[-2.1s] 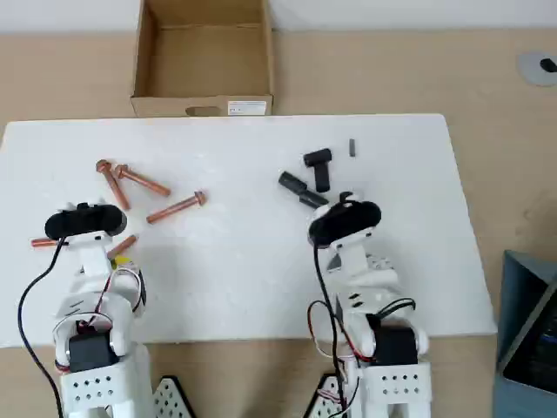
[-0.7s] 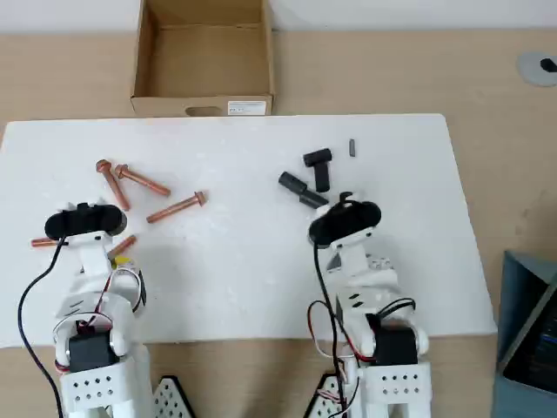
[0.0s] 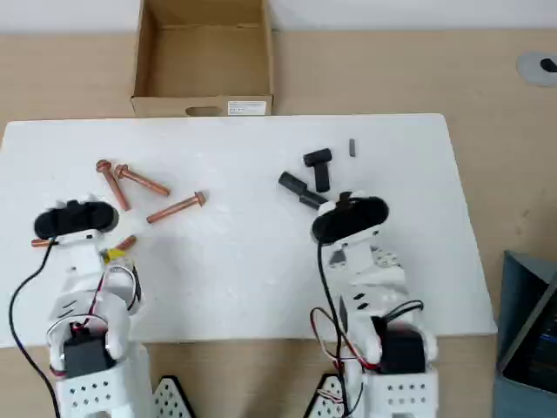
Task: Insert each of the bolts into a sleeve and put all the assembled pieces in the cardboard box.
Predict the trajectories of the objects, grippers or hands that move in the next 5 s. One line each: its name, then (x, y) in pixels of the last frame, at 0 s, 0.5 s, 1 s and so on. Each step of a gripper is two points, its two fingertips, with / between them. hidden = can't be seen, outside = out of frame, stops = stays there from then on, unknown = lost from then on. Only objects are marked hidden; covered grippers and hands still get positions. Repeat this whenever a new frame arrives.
black sleeve: (347, 203) (347, 203) (347, 203) hidden hidden (346, 207) (350, 207) (363, 206) (388, 211) (407, 222) (406, 226)
left gripper: (104, 252)/(113, 250) (90, 243)/(100, 241) (88, 227)/(106, 224) (93, 222)/(119, 217) (95, 223)/(121, 218) (97, 223)/(124, 218) (99, 224)/(125, 220) (92, 218)/(119, 212) (75, 206)/(102, 197) (69, 202)/(92, 191) (74, 194)/(97, 182)
right gripper: (340, 243)/(353, 240) (345, 227)/(373, 220) (342, 203)/(374, 195) (335, 198)/(365, 191) (335, 202)/(363, 195) (335, 206)/(362, 199) (340, 206)/(362, 201) (354, 204)/(371, 200) (379, 208)/(397, 204) (397, 218)/(417, 216) (397, 222)/(416, 220)

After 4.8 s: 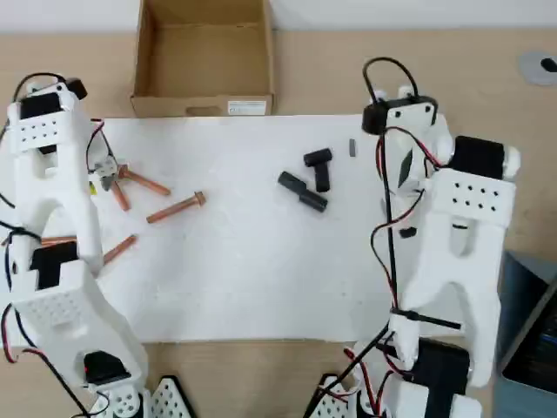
copper bolt: (113, 185) (113, 185) (113, 185) (114, 185) (111, 186) (103, 187) (119, 189) (135, 192) (158, 202) (183, 213) (198, 216)
black sleeve: (406, 225) (406, 229) (406, 229) (406, 229) (406, 229) hidden hidden (393, 223) (338, 231) (269, 242) (253, 246)
left gripper: (74, 197)/(97, 185) (75, 189)/(97, 178) (76, 184)/(97, 171) (84, 187)/(102, 177) (96, 184)/(108, 179) (92, 184)/(104, 179) (111, 186)/(124, 181) (129, 189)/(144, 183) (149, 196)/(164, 189) (168, 204)/(185, 198) (183, 207)/(199, 201)
right gripper: (397, 220)/(416, 219) (396, 224)/(415, 222) (396, 224)/(415, 222) (396, 224)/(415, 222) (398, 224)/(417, 222) (404, 225)/(424, 223) (393, 225)/(414, 223) (383, 224)/(405, 223) (326, 234)/(347, 229) (257, 247)/(278, 235) (242, 252)/(262, 239)

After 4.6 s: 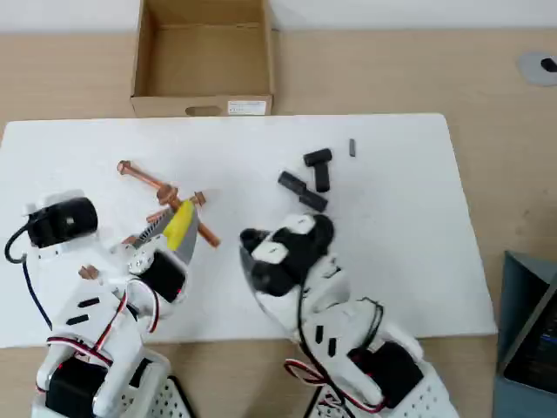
copper bolt: (188, 215) (200, 216) (213, 218) (225, 223) (236, 244) (254, 264) (256, 266) (276, 246) (296, 226) hidden hidden
black sleeve: (255, 244) (253, 247) (251, 250) (249, 253) (248, 253) hidden hidden hidden hidden hidden hidden
left gripper: (172, 206)/(189, 199) (185, 207)/(202, 201) (198, 209)/(215, 203) (210, 214)/(227, 209) (219, 234)/(236, 230) (231, 253)/(246, 253) (219, 249)/(245, 265) (146, 214)/(153, 213) (124, 242)/(133, 241) (127, 262)/(137, 260) (123, 259)/(132, 259)
right gripper: (244, 249)/(264, 237) (242, 252)/(262, 240) (241, 256)/(259, 243) (239, 259)/(257, 246) (240, 260)/(258, 247) (245, 266)/(264, 253) (246, 266)/(265, 253) (261, 249)/(281, 237) (276, 209)/(296, 199) (253, 123)/(272, 113) (235, 67)/(250, 57)

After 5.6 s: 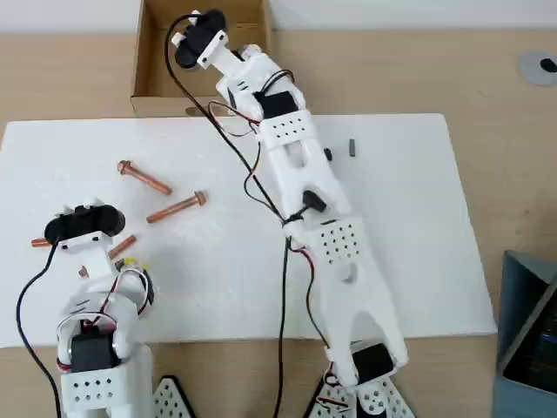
right gripper: (236, 69)/(249, 57) (235, 67)/(254, 47) (236, 66)/(256, 46) (244, 72)/(267, 51) (263, 121)/(287, 100) (276, 159)/(300, 138) (289, 188)/(312, 167) (301, 202)/(323, 179) (305, 207)/(326, 184) (311, 206)/(327, 188) (320, 197)/(334, 182)

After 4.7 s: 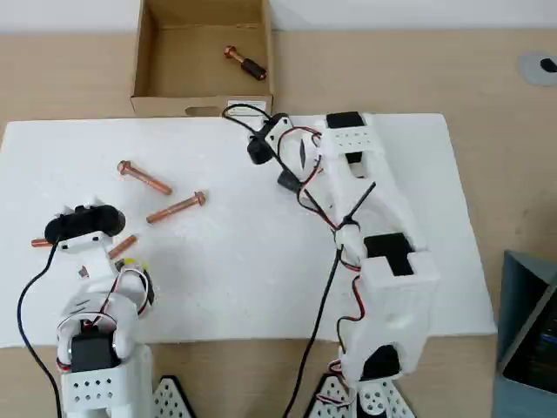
left gripper: (123, 259)/(132, 259) (123, 259)/(132, 259) (120, 256)/(129, 255) (112, 247)/(121, 246) (106, 236)/(124, 238) (127, 219)/(149, 228) (149, 200)/(171, 215) (164, 187)/(184, 204) (175, 182)/(194, 199) (184, 189)/(198, 202) (186, 198)/(198, 207)
right gripper: (312, 205)/(326, 190) (325, 192)/(340, 177) (352, 193)/(369, 182) (402, 215)/(422, 212) (413, 221)/(434, 221) (420, 224)/(441, 226) (426, 226)/(446, 229) stops

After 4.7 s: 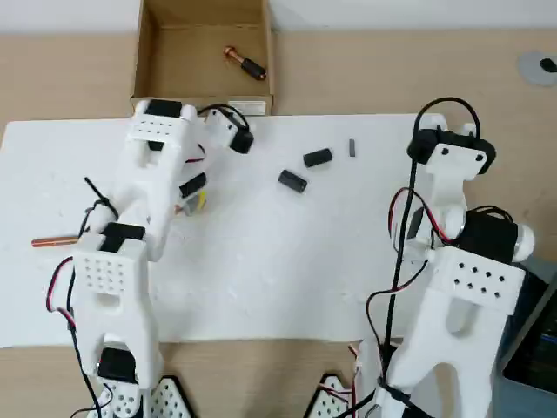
copper bolt: (177, 207) (180, 213) (182, 219) (185, 225) (188, 235) (187, 223) (196, 211) (220, 221) (223, 222) (224, 219) (225, 218)
black sleeve: hidden hidden hidden (427, 220) (361, 223) (299, 226) (266, 244) (259, 246) stops
left gripper: (187, 194)/(199, 205) (184, 200)/(198, 208) (182, 206)/(196, 212) (179, 212)/(195, 215) (178, 218)/(196, 216) (171, 213)/(189, 207) (179, 204)/(197, 195) (201, 212)/(221, 204) (204, 212)/(224, 205) (207, 208)/(227, 201) (207, 207)/(227, 200)
right gripper: (426, 226)/(446, 229) (422, 226)/(443, 228) (419, 226)/(440, 228) (415, 226)/(437, 227) (348, 228)/(371, 223) (286, 236)/(308, 225) (256, 252)/(275, 239) (250, 254)/(269, 241) stops

